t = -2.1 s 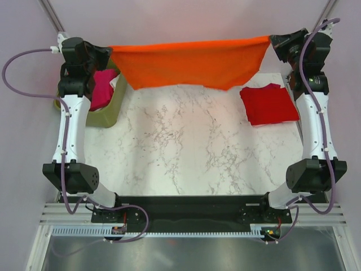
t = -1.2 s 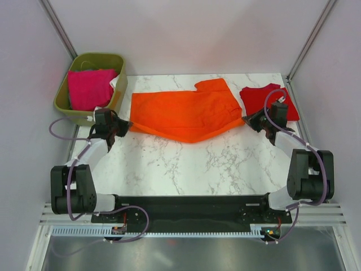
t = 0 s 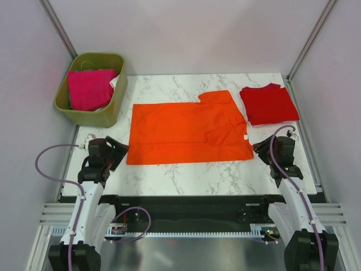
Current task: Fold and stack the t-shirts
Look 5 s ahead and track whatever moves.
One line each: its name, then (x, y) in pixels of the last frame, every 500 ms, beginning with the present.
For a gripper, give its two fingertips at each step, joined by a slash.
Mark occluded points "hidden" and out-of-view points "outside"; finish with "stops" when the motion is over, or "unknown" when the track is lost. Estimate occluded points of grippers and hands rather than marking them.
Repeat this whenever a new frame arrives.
robot's left gripper: (120, 158)/(127, 147) (138, 128)/(149, 120) (147, 98)/(156, 90) (140, 101)/(151, 95) (135, 103)/(146, 98) (137, 99)/(146, 95) (137, 101)/(145, 97) (136, 103)/(143, 99) (139, 102)/(139, 102) (138, 104)/(138, 104) (135, 103)/(135, 103)
robot's right gripper: (253, 145)/(259, 151) (238, 105)/(246, 110) (224, 88)/(233, 91) (219, 92)/(225, 94) (223, 94)/(224, 94) (230, 94)/(230, 94) (231, 94)/(231, 94) stops

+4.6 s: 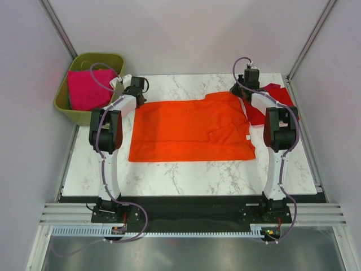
orange t-shirt: (192, 129) (192, 131) (192, 132) (192, 135) (192, 138) stops
robot's left gripper: (137, 103)/(137, 103) (134, 103)/(134, 103) (133, 106)/(133, 106) (135, 107)/(135, 107) (133, 114)/(133, 114) (132, 116)/(132, 116) (133, 121)/(133, 121) (128, 124)/(133, 120) (149, 110)/(153, 108) (177, 112)/(178, 111) (185, 119)/(185, 119)
robot's right gripper: (232, 90)/(232, 90) (233, 94)/(233, 94) (235, 96)/(235, 96) (237, 101)/(237, 101) (239, 111)/(239, 111) (241, 119)/(241, 119) (241, 125)/(243, 126) (242, 120)/(247, 123) (211, 117)/(213, 117) (194, 124)/(194, 124) (192, 127)/(192, 127)

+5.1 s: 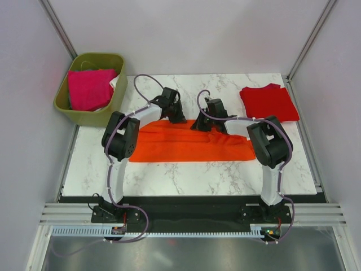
robot's left gripper: (186, 122)/(186, 122) (186, 124)/(186, 124) (186, 124)/(186, 124) (203, 119)/(203, 119) (207, 125)/(207, 125) stops
robot's right gripper: (192, 128)/(192, 128) (194, 141)/(194, 141) (197, 127)/(197, 127) (219, 117)/(225, 119) (217, 129)/(225, 130) (222, 131)/(229, 133) (214, 122)/(222, 124) (210, 131)/(216, 133) (214, 136)/(219, 138) (214, 141)/(214, 141) (210, 134)/(210, 134)

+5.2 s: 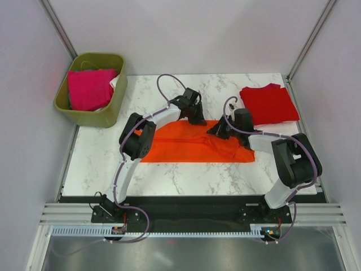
orange t-shirt: (192, 141) (191, 142) (190, 142) (190, 142) (190, 142) (190, 140) (188, 134) (189, 133) (190, 136) stops
robot's left gripper: (206, 125)/(206, 125) (206, 125)/(206, 125) (200, 122)/(202, 121) (168, 113)/(168, 113) (139, 129)/(139, 129) (140, 132)/(140, 132) (138, 140)/(138, 140) (155, 156)/(155, 156) (176, 172)/(176, 172) (178, 176)/(178, 176) (168, 169)/(168, 169)
robot's right gripper: (207, 132)/(207, 132) (204, 144)/(204, 144) (208, 132)/(211, 133) (227, 138)/(227, 138) (233, 147)/(233, 147) (233, 146)/(233, 146) (231, 126)/(231, 126) (218, 106)/(218, 106) (201, 99)/(201, 99) (203, 98)/(208, 98) (206, 85)/(207, 85)

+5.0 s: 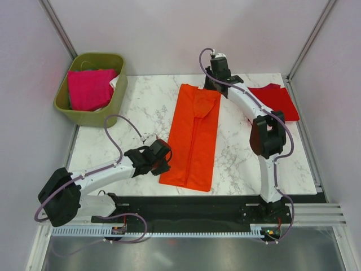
orange t-shirt: (192, 138) (194, 137) (195, 136) (197, 135) (197, 135) (197, 135) (197, 135) (197, 135) (197, 135) (197, 133) (196, 123)
robot's left gripper: (168, 169)/(168, 169) (164, 173)/(164, 173) (172, 173)/(172, 173) (172, 174)/(172, 174) (171, 173)/(173, 172) (167, 179)/(173, 178) (168, 180)/(173, 180) (168, 180)/(173, 179) (170, 181)/(174, 180) (173, 175)/(173, 175) (176, 148)/(176, 148)
robot's right gripper: (206, 85)/(207, 85) (209, 100)/(209, 100) (212, 99)/(212, 99) (208, 95)/(210, 95) (212, 117)/(216, 118) (222, 165)/(229, 166) (220, 179)/(225, 180) (219, 182)/(222, 183) (220, 183)/(220, 183) (218, 175)/(218, 175) (219, 147)/(219, 147)

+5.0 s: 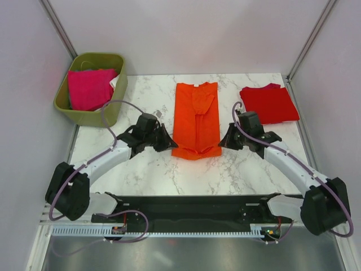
orange t-shirt: (196, 122) (196, 116) (196, 115) (196, 113) (196, 113) (196, 113) (196, 113) (196, 117) (197, 123) (197, 132) (198, 133)
robot's left gripper: (177, 146)/(177, 146) (174, 119)/(174, 119) (176, 115)/(176, 115) (174, 113)/(178, 109) (166, 130)/(175, 124) (168, 140)/(175, 136) (170, 143)/(175, 140) (175, 140)/(175, 140) (173, 146)/(173, 146) (170, 152)/(170, 152) (173, 142)/(173, 142)
robot's right gripper: (219, 145)/(219, 145) (220, 124)/(220, 124) (219, 118)/(219, 118) (216, 111)/(222, 114) (220, 124)/(228, 128) (218, 139)/(223, 141) (220, 142)/(220, 142) (220, 142)/(220, 142) (221, 142)/(221, 142) (227, 148)/(227, 148) (227, 136)/(227, 136)

